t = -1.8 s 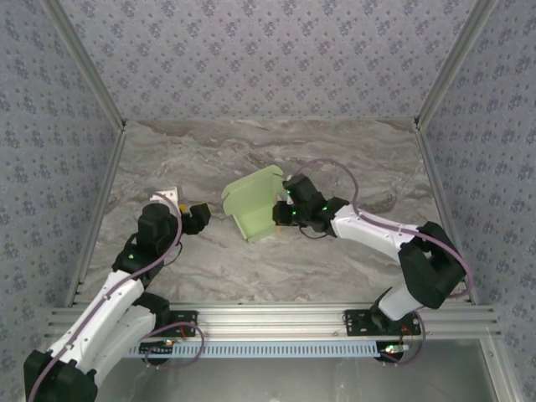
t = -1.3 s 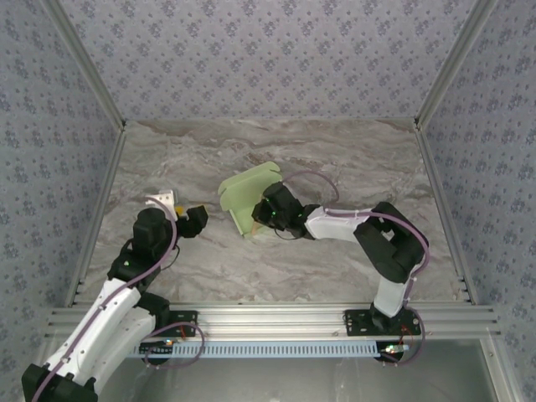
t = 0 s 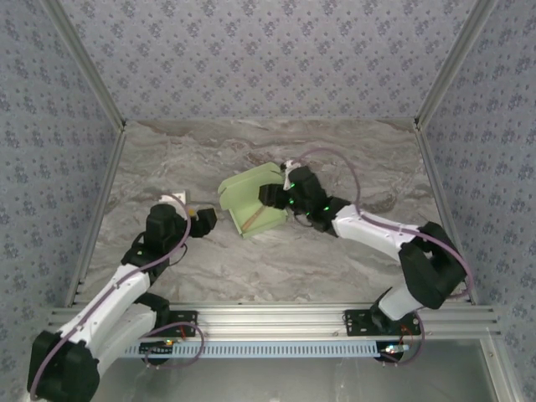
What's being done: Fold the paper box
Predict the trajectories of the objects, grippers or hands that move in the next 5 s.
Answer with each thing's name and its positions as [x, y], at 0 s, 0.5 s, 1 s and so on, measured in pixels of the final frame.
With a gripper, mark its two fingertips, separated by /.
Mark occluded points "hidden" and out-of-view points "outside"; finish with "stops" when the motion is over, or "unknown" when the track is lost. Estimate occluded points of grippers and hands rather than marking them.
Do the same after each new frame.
light green paper box: [253, 199] [254, 200] [254, 201] [254, 201] [254, 199] [254, 199] [253, 204] [252, 209] [251, 212] stops
robot's left gripper: [193, 211]/[212, 210] [208, 200]/[227, 204] [220, 195]/[227, 197] [225, 193]/[227, 194] [223, 189]/[224, 189] [225, 188]/[225, 188] [225, 198]/[225, 198] [222, 205]/[222, 205] [219, 208]/[219, 208] [219, 213]/[220, 213] [219, 215]/[219, 215]
robot's right gripper: [261, 191]/[275, 191] [281, 184]/[293, 176] [271, 178]/[275, 174] [270, 176]/[271, 175] [270, 175]/[271, 175] [272, 176]/[273, 176] [271, 183]/[272, 183] [268, 191]/[270, 191] [268, 196]/[268, 196] [267, 200]/[269, 200] [268, 204]/[273, 203]

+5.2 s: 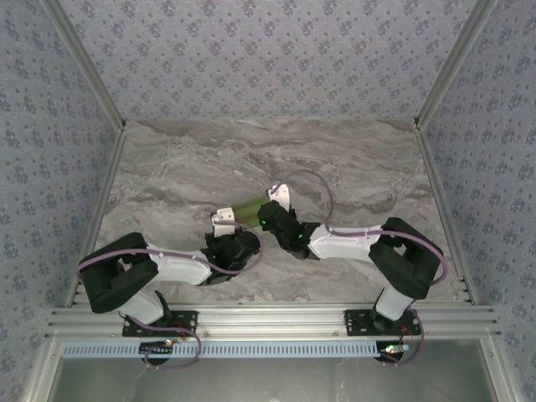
light green paper box: [250, 216] [247, 214] [246, 214] [247, 216] [248, 224] [247, 232] [241, 236] [238, 237] stops
thin brown stick: hidden [244, 217] [244, 217] [244, 217] hidden hidden hidden hidden [241, 241] stops
robot's left gripper: [218, 215]/[218, 215] [215, 215]/[216, 215] [215, 215]/[215, 215] [215, 216]/[215, 216] [218, 221]/[219, 221] [226, 226]/[228, 227] [220, 222]/[226, 223] [208, 220]/[225, 220] [182, 212]/[212, 209] [171, 209]/[203, 213] [181, 194]/[216, 200]
robot's right gripper: [268, 205]/[274, 204] [273, 207]/[284, 205] [269, 183]/[286, 180] [244, 178]/[260, 172] [249, 196]/[264, 190] [255, 206]/[270, 200] [258, 207]/[273, 200] [260, 203]/[276, 194] [257, 201]/[272, 190] [254, 200]/[269, 189] [258, 204]/[272, 192]

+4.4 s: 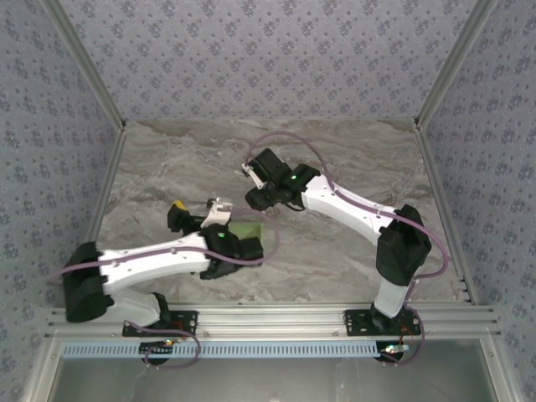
light green paper box: [235, 240] [235, 240] [235, 240] [235, 240] [237, 238] [243, 233] [253, 226] [264, 220] [272, 214] [274, 212] [275, 211]
thin brown stick: [241, 241] [241, 241] [241, 241] [241, 241] [242, 238] [248, 233] [258, 228] [268, 224] [276, 220] stops
robot's left gripper: [178, 202]/[208, 206] [186, 195]/[220, 204] [170, 211]/[198, 204] [180, 226]/[206, 219] [177, 222]/[204, 216] [179, 217]/[206, 211] [204, 210]/[231, 213] [230, 207]/[251, 217] [244, 201]/[250, 205] [251, 202]/[251, 202] [248, 198]/[248, 198]
robot's right gripper: [254, 200]/[269, 189] [257, 201]/[272, 189] [264, 214]/[279, 204] [260, 241]/[272, 227] [259, 229]/[264, 222] [268, 215]/[269, 214] [294, 203]/[294, 203] [302, 203]/[302, 203] [302, 204]/[303, 204] [303, 202]/[304, 201] [297, 198]/[298, 198]

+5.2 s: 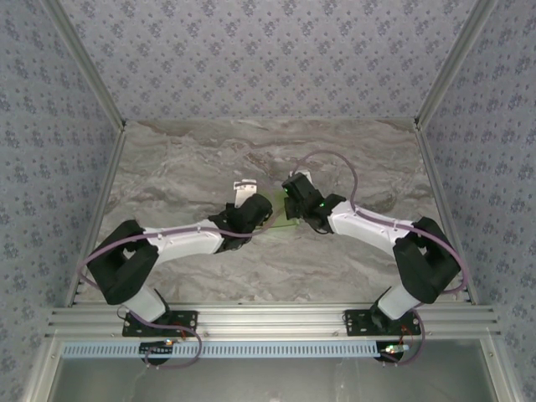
robot's left gripper: [247, 200]/[248, 200] [249, 203]/[249, 203] [248, 205]/[248, 205] [247, 208]/[248, 208] [247, 210]/[247, 210] stops
robot's right gripper: [296, 201]/[297, 201] [295, 204]/[296, 204] [294, 206]/[295, 206] [293, 208]/[294, 208] [293, 210]/[294, 210] [293, 215]/[297, 215] [293, 217]/[302, 216] [298, 196]/[311, 194] [283, 186]/[297, 184] [283, 201]/[296, 198] [283, 199]/[296, 197]

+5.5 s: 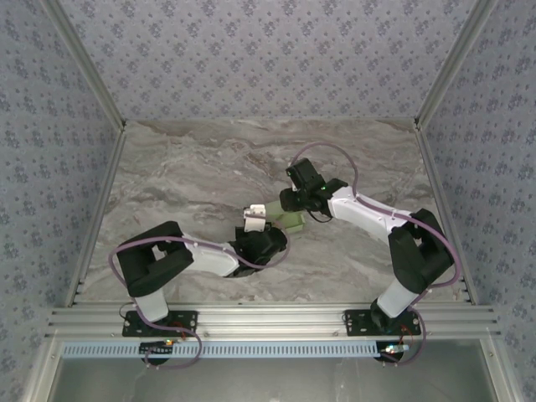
light green paper box: [279, 219] [279, 220] [279, 221] [279, 221] [281, 220] [283, 216] [277, 213] [276, 213] [276, 211] [275, 209] [273, 205]
robot's left gripper: [252, 215]/[253, 215] [253, 224]/[258, 225] [247, 228]/[260, 230] [232, 240]/[251, 245] [229, 221]/[248, 222] [248, 220]/[261, 221] [237, 217]/[255, 218] [244, 190]/[263, 193] [253, 196]/[266, 198] [250, 204]/[264, 206] [252, 201]/[260, 201]
robot's right gripper: [286, 200]/[298, 198] [288, 211]/[300, 206] [289, 212]/[300, 207] [288, 213]/[299, 208] [290, 209]/[303, 205] [300, 218]/[311, 217] [290, 202]/[301, 199] [299, 218]/[313, 216] [284, 227]/[294, 230] [288, 215]/[293, 218] [287, 208]/[288, 209]

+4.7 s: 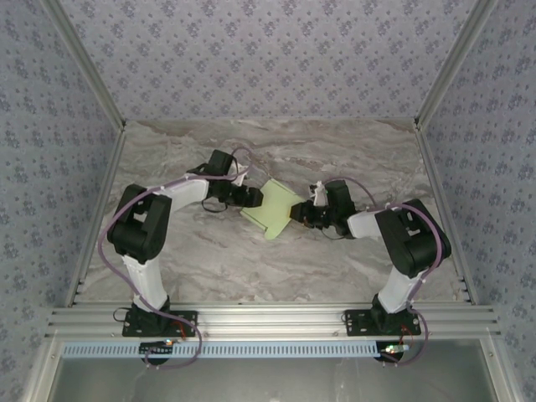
robot's left gripper: [248, 202]/[262, 203] [253, 201]/[260, 200] [255, 203]/[263, 202] [256, 205]/[264, 204] [258, 207]/[263, 206] [260, 209]/[263, 207] [261, 209]/[265, 206] [262, 214]/[267, 211] [236, 210]/[255, 213] [262, 205]/[281, 217] [268, 206]/[277, 212]
robot's right gripper: [288, 214]/[291, 215] [288, 205]/[288, 205] [289, 203]/[289, 203] [290, 205]/[290, 205] [291, 207]/[291, 207] [291, 202]/[292, 203] [289, 197]/[289, 197] [286, 194]/[286, 195] [281, 192]/[281, 192] stops

